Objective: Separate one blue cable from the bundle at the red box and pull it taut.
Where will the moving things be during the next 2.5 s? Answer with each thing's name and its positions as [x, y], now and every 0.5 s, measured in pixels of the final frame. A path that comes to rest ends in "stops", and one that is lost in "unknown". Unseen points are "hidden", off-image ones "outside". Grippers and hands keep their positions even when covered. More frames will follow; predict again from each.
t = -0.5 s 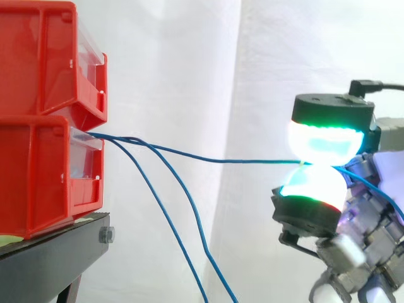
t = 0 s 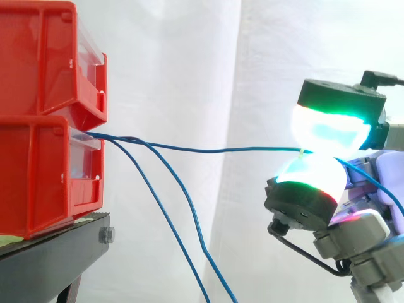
robot's hand: [351, 195] [399, 174] [388, 173] stops

